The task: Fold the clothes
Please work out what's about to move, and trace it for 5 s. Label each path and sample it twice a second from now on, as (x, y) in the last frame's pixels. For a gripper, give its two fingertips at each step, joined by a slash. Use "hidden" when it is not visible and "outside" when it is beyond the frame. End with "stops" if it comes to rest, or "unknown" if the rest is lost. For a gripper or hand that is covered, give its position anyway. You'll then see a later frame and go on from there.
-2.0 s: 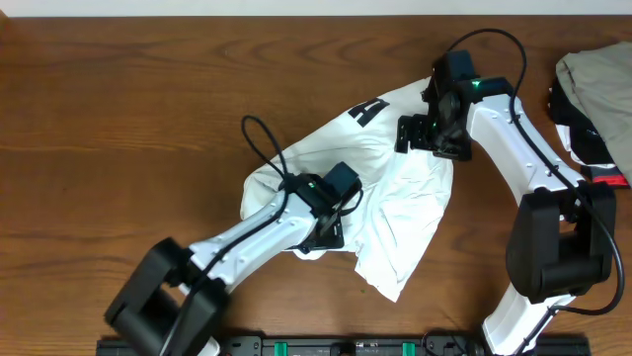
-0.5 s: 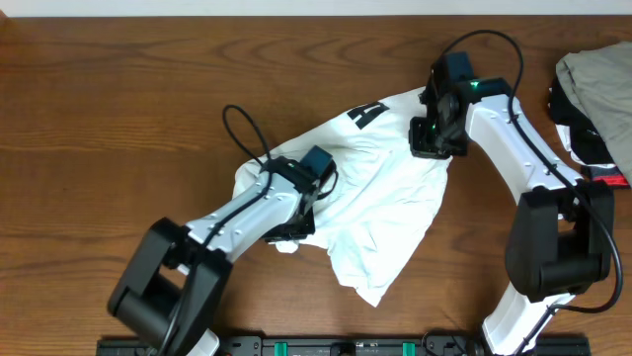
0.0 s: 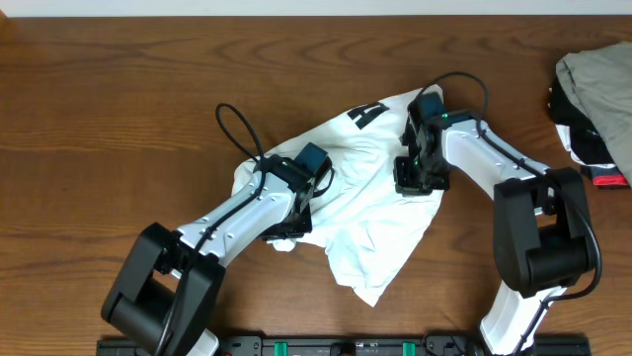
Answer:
white T-shirt: (357, 188) (355, 189) (350, 192) (344, 194) stops
robot's left gripper: (274, 233)/(287, 232) (273, 233)/(282, 233) (235, 220)/(243, 218) (181, 224)/(187, 220) (190, 220)/(206, 211) (228, 197)/(263, 195) (247, 195)/(287, 203) (270, 198)/(307, 214) (273, 186)/(308, 208) (275, 193)/(301, 210) (271, 190)/(272, 190)
robot's right gripper: (404, 195)/(404, 195) (405, 197)/(405, 197) (411, 201)/(411, 201) (412, 201)/(412, 201) stops

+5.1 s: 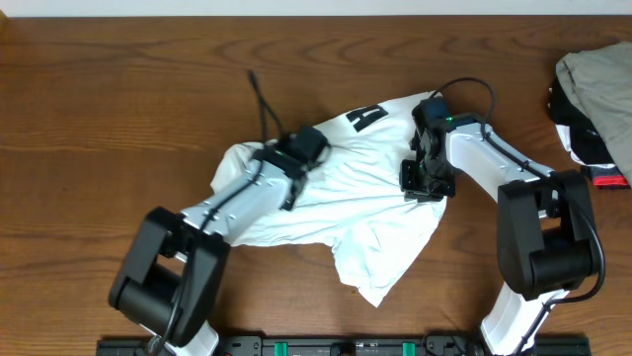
white T-shirt: (344, 193) (334, 196) (328, 202) (324, 202) (325, 202) (326, 202) (326, 202) (326, 201) (327, 199) (329, 196) (346, 175)
robot's left gripper: (260, 185)/(260, 186) (205, 159)/(206, 159) (156, 160)/(157, 159) (133, 177)/(174, 150) (166, 195)/(211, 169) (189, 212)/(234, 189) (187, 215)/(232, 192) (186, 215)/(231, 192) (186, 215)/(231, 192) (186, 216)/(231, 193) (186, 220)/(232, 199)
robot's right gripper: (407, 198)/(417, 199) (413, 199)/(417, 200) (414, 199)/(417, 200) (412, 199)/(417, 199) (375, 151)/(404, 154) (330, 156)/(354, 156) (345, 157)/(368, 158) (339, 162)/(362, 162) (341, 167)/(342, 167) (352, 109)/(352, 109) (430, 70)/(430, 70)

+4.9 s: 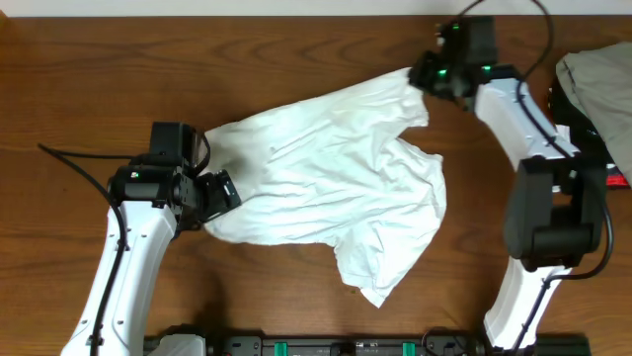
white T-shirt: (341, 177) (366, 168) (366, 168) (366, 168) (367, 168) (367, 168) (370, 168) (395, 169) (401, 169) stops
robot's left gripper: (186, 220)/(232, 199) (185, 219)/(232, 199) (190, 214)/(237, 197) (192, 214)/(238, 197) (192, 214)/(238, 197) (192, 214)/(238, 196) (192, 213)/(238, 197) (193, 213)/(239, 197) (245, 198)/(290, 199) (307, 184)/(319, 186) (307, 182)/(307, 182)
robot's right gripper: (416, 72)/(416, 72) (455, 64)/(468, 70) (448, 99)/(452, 100) (415, 153)/(415, 153) (427, 160)/(428, 160) (431, 159)/(432, 159) (453, 162)/(453, 162) (494, 165)/(494, 165) (460, 135)/(491, 145) (423, 128)/(439, 131) (424, 128)/(437, 130)

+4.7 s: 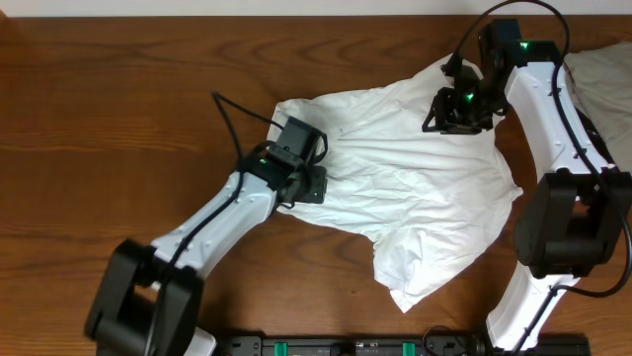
white T-shirt: (401, 169) (401, 169) (401, 169) (399, 170) (389, 170) (376, 171) (373, 171) (373, 171) (370, 171) (353, 169) (336, 168)
robot's left gripper: (314, 186)/(315, 186) (295, 174)/(296, 174) (289, 171)/(290, 171) (271, 168)/(271, 168) (226, 167)/(227, 167) (162, 167)/(163, 167) (219, 147)/(219, 147) (268, 159)/(269, 159) (248, 149)/(248, 149) (220, 144)/(220, 144) (159, 158)/(160, 158)
robot's right gripper: (424, 128)/(439, 130) (418, 144)/(428, 145) (396, 192)/(404, 193) (396, 192)/(405, 194) (399, 195)/(405, 196) (398, 196)/(404, 197) (397, 196)/(404, 197) (398, 196)/(404, 197) (398, 196)/(404, 197) (397, 197)/(402, 198) (395, 202)/(399, 203)

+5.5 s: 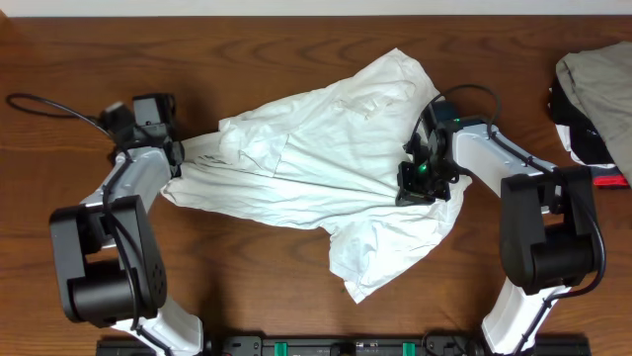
robot's left gripper: (119, 162)/(122, 159) (141, 141)/(151, 135) (219, 168)/(220, 168) (195, 184)/(196, 184) (167, 191)/(168, 190) (131, 209)/(133, 208) (95, 192)/(120, 159) (104, 218)/(138, 176) (110, 232)/(145, 190) stops
robot's right gripper: (399, 203)/(403, 204) (398, 202)/(404, 203) (399, 202)/(404, 203) (399, 202)/(404, 204) (399, 203)/(404, 204) (399, 203)/(404, 204) (390, 194)/(399, 196) (280, 150)/(309, 149) (258, 156)/(283, 160) (257, 159)/(280, 165) (255, 165)/(272, 170)

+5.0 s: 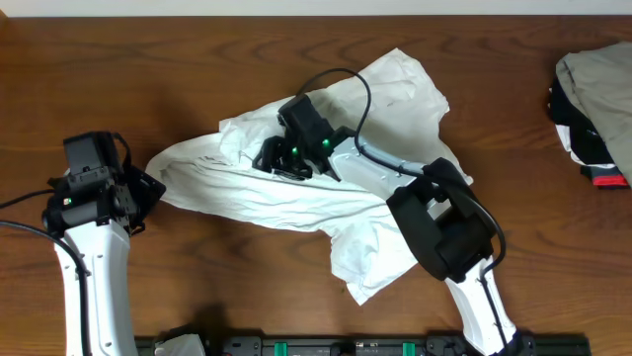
robot's left gripper: (110, 233)/(145, 191) (110, 234)/(145, 191) (111, 236)/(146, 194) (131, 223)/(167, 184) (190, 181)/(234, 161) (263, 149)/(300, 145) (294, 147)/(300, 147) (300, 110)/(301, 110) (286, 122)/(287, 122) (270, 114)/(270, 114) (250, 108)/(251, 108)
robot's right gripper: (255, 165)/(272, 170) (263, 167)/(263, 167) (238, 102)/(238, 102) (254, 67)/(254, 67) (231, 62)/(260, 71) (350, 63)/(387, 79) (383, 104)/(400, 107) (368, 133)/(388, 132) (364, 134)/(385, 132) (357, 151)/(377, 149) (344, 178)/(364, 175)

